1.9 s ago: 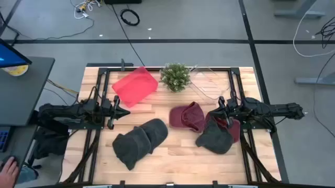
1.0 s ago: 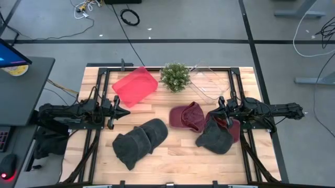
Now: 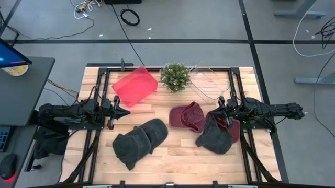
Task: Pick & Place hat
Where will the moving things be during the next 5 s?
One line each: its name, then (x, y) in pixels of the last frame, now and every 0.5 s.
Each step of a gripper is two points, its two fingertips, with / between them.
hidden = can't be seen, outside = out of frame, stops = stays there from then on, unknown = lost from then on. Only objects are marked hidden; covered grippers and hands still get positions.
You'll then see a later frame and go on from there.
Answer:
robot's left gripper: (130, 113)/(130, 113) (130, 113)/(130, 113) (129, 109)/(129, 109) (130, 109)/(130, 109) (130, 103)/(130, 103) (126, 90)/(126, 90) (132, 67)/(132, 67) (135, 73)/(135, 73) (140, 81)/(143, 84) (155, 107)/(158, 110) (162, 119)/(159, 128)
robot's right gripper: (209, 114)/(209, 113) (209, 114)/(209, 113) (209, 114)/(209, 113) (209, 114)/(209, 113) (209, 108)/(209, 108) (219, 90)/(219, 89) (215, 64)/(215, 64) (198, 71)/(200, 68) (204, 79)/(208, 72) (209, 106)/(211, 99) (200, 113)/(201, 108)

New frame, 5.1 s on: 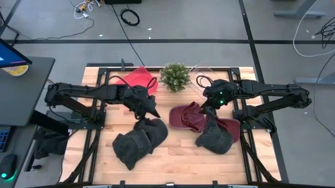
dark gray baseball cap: (131, 147) (131, 147) (131, 147) (131, 147) (131, 147) (130, 148) (131, 143) (146, 143) (157, 129) (164, 106) (166, 70)
dark gray baseball cap: (151, 134) (151, 134) (151, 134) (151, 134) (151, 134) (151, 134) (153, 133) (156, 133) (162, 129) (165, 127) (166, 128)
robot's left gripper: (159, 119)/(156, 127) (147, 126)/(140, 133) (147, 131)/(139, 135) (148, 132)/(140, 136) (146, 134)/(139, 138) (141, 134)/(140, 135) (132, 130)/(132, 130) (140, 126)/(140, 127) (147, 107)/(147, 107) (146, 103)/(146, 103) (143, 65)/(143, 66)
robot's right gripper: (199, 113)/(201, 108) (193, 110)/(195, 106) (189, 109)/(191, 106) (186, 112)/(188, 108) (187, 113)/(188, 109) (187, 113)/(188, 109) (187, 113)/(188, 109) (188, 115)/(189, 111) (190, 117)/(190, 113) (190, 117)/(190, 113) (188, 114)/(189, 109)

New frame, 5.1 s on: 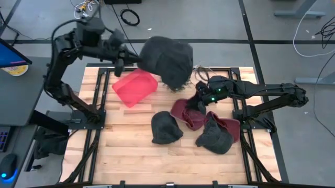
dark gray baseball cap: (167, 60) (164, 56) (162, 55) (166, 56) (170, 57) (172, 55) (181, 69) (193, 83) (199, 80) (205, 77) (206, 75)
robot's left gripper: (142, 60)/(142, 60) (136, 56)/(136, 56) (136, 56)/(136, 56) (138, 55)/(139, 55) (146, 57)/(147, 57) (147, 54)/(147, 55) (146, 50)/(147, 55) (140, 47)/(143, 57) stops
robot's right gripper: (184, 106)/(185, 101) (181, 79)/(182, 74) (186, 79)/(182, 72) (189, 74)/(183, 65) (187, 72)/(179, 65) (186, 72)/(184, 71) (185, 71)/(185, 71) (194, 62)/(194, 62) (215, 58)/(215, 58) (214, 62)/(215, 62) (208, 64)/(209, 64)

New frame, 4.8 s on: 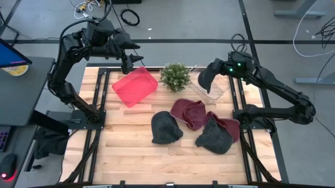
dark gray baseball cap: (208, 75) (204, 75) (202, 76) (202, 80) (202, 81) (204, 82) (208, 85) stops
robot's left gripper: (140, 48)/(143, 58) (140, 48)/(143, 58) (140, 48)/(143, 58) (140, 48)/(143, 58) (140, 49)/(143, 58) (141, 49)/(144, 59) (141, 49)/(144, 59) (141, 49)/(144, 59) (141, 50)/(144, 60) (138, 54)/(141, 64) (151, 62)/(153, 71)
robot's right gripper: (210, 64)/(210, 64) (206, 64)/(206, 65) (202, 69)/(202, 69) (205, 74)/(206, 75) (203, 80)/(203, 80) (206, 81)/(206, 81) (218, 86)/(219, 87) (217, 87)/(219, 88) (215, 89)/(221, 92) (222, 89)/(225, 89) (216, 101)/(217, 98)

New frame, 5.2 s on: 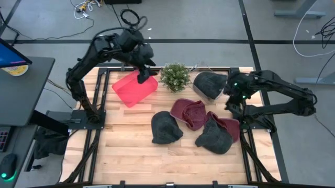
maroon baseball cap: (222, 128) (222, 128) (222, 127) (222, 126) (218, 122) (211, 116) (205, 110) (193, 93) (181, 75) (173, 66) (170, 72)
dark gray baseball cap: (215, 137) (215, 137) (214, 137) (214, 136) (208, 135) (198, 134) (188, 133) (186, 135) (183, 138) stops
robot's left gripper: (155, 67)/(157, 75) (159, 70)/(161, 79) (159, 70)/(160, 79) (159, 70)/(160, 79) (159, 70)/(160, 79) (159, 70)/(160, 79) (159, 70)/(160, 79) (159, 70)/(160, 79) (147, 65)/(149, 72) (146, 56)/(148, 64) (151, 43)/(154, 53)
robot's right gripper: (225, 110)/(226, 106) (229, 119)/(230, 111) (224, 120)/(225, 111) (226, 122)/(227, 117) (229, 113)/(229, 112) (225, 109)/(225, 109) (220, 101)/(220, 101) (211, 90)/(211, 90) (198, 73)/(198, 72) (189, 71)/(189, 71) (186, 77)/(186, 77)

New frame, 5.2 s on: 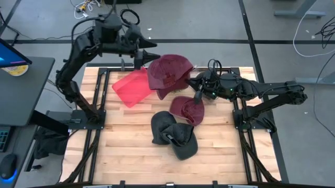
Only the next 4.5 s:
maroon baseball cap: (169, 74) (169, 74) (166, 76) (153, 81) (143, 76) (138, 62) (138, 60) (134, 69) (133, 74) (133, 78)
robot's left gripper: (157, 46)/(160, 57) (161, 51)/(165, 61) (164, 59)/(164, 60) (153, 73)/(153, 74) (145, 70)/(144, 71) (132, 51)/(133, 52) (134, 50)/(135, 50) (132, 60)/(133, 60) (131, 70)/(131, 69) (128, 72)/(129, 72)
robot's right gripper: (185, 80)/(186, 79) (185, 79)/(186, 79) (185, 81)/(185, 80) (186, 87)/(190, 79) stops

